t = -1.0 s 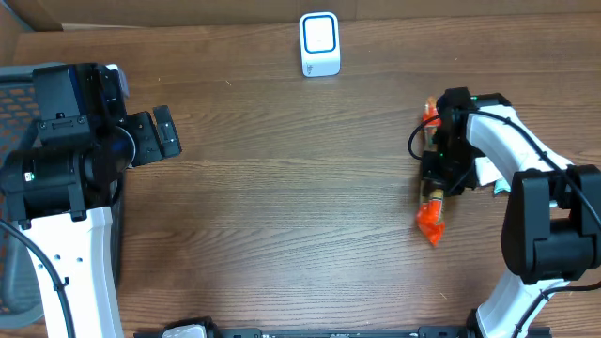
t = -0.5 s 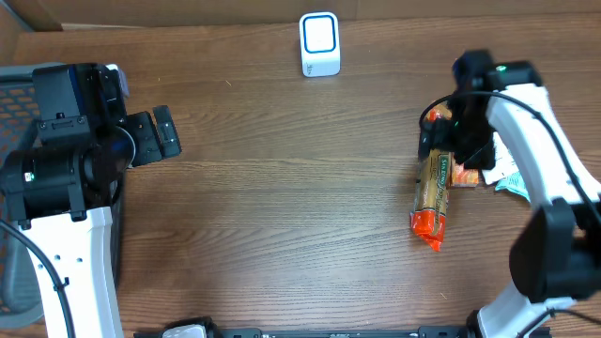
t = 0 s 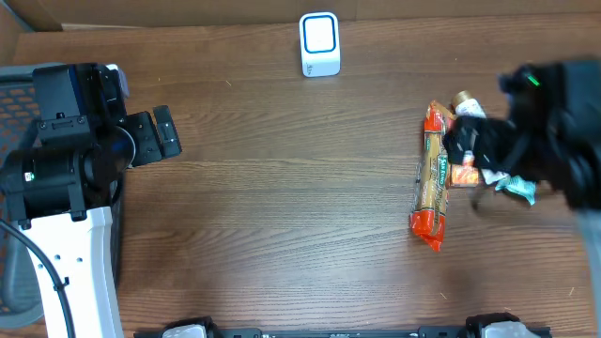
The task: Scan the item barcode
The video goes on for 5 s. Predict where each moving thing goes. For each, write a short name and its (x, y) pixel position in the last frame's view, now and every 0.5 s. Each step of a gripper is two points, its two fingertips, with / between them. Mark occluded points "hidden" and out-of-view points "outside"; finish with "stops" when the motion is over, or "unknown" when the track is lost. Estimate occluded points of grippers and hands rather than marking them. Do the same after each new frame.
robot's left gripper: (107, 144)/(166, 127) (107, 144)/(166, 127) (107, 144)/(166, 127) (107, 144)/(166, 127) (107, 144)/(166, 127) (107, 144)/(166, 127) (107, 144)/(166, 127) (107, 144)/(166, 127) (107, 144)/(166, 127) (107, 144)/(166, 127) (103, 113)/(165, 97)
robot's right gripper: (450, 150)/(510, 155) (479, 185)/(546, 186) (480, 187)/(546, 188) (514, 170)/(586, 175) (485, 162)/(543, 166) (465, 177)/(517, 179) (461, 186)/(511, 192) stops

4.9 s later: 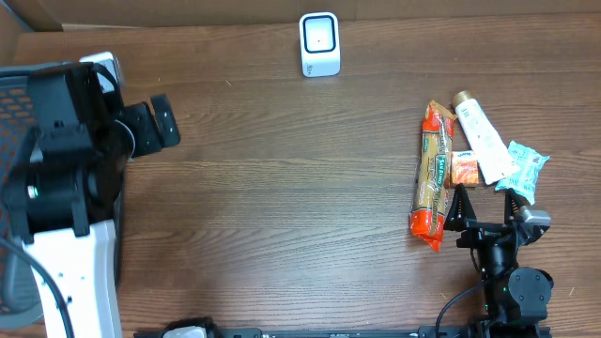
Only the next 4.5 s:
robot's left gripper: (102, 123)/(163, 106) (133, 141)/(190, 131) (161, 195)/(211, 188) (162, 195)/(212, 189) (169, 203)/(217, 196) stops

